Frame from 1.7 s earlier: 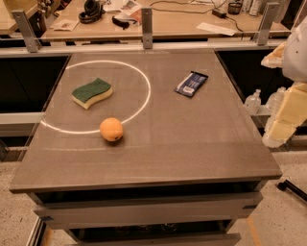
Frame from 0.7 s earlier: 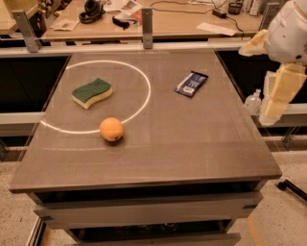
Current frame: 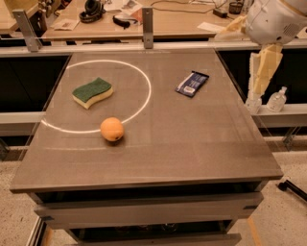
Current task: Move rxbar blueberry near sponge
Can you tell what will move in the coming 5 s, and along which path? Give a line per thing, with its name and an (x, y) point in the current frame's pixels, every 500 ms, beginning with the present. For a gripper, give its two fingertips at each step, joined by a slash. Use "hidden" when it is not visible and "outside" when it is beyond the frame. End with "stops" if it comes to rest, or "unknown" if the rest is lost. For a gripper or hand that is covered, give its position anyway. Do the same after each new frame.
robot gripper: (215, 38)/(252, 99) (207, 40)/(244, 97) (199, 42)/(235, 95) (193, 46)/(229, 93) (190, 51)/(227, 94) (187, 57)/(225, 95) (181, 62)/(221, 95) (177, 66)/(217, 95) (178, 71)/(216, 95) (179, 76)/(215, 95) (180, 78)/(214, 95)

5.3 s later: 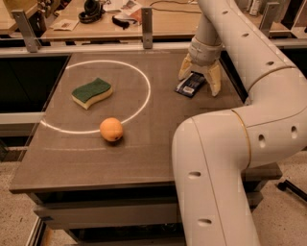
blue rxbar blueberry snack bar: (191, 84) (191, 84) (191, 84) (192, 84) (192, 85) (193, 86) (194, 86) (194, 86) (194, 86) (190, 80) (178, 61)
robot gripper: (180, 78)/(214, 95) (180, 78)/(214, 95) (181, 79)/(214, 94) (183, 79)/(213, 94) (184, 80)/(212, 93) (186, 80)/(211, 93) (186, 80)/(210, 92) (187, 80)/(207, 91) (187, 80)/(204, 90) (184, 74)/(199, 83) (174, 54)/(189, 65)

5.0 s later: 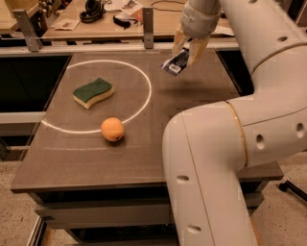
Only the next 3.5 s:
blue rxbar blueberry snack bar: (178, 61) (176, 39) (178, 29) (177, 28) (166, 36) (146, 54) (128, 65) (118, 72)
robot gripper: (174, 54)/(189, 65) (174, 29)/(186, 47) (177, 20)/(185, 39) (177, 22)/(181, 40) (167, 32)/(167, 46) (148, 50)/(147, 62) (130, 61)/(129, 72) (118, 67)/(120, 77)

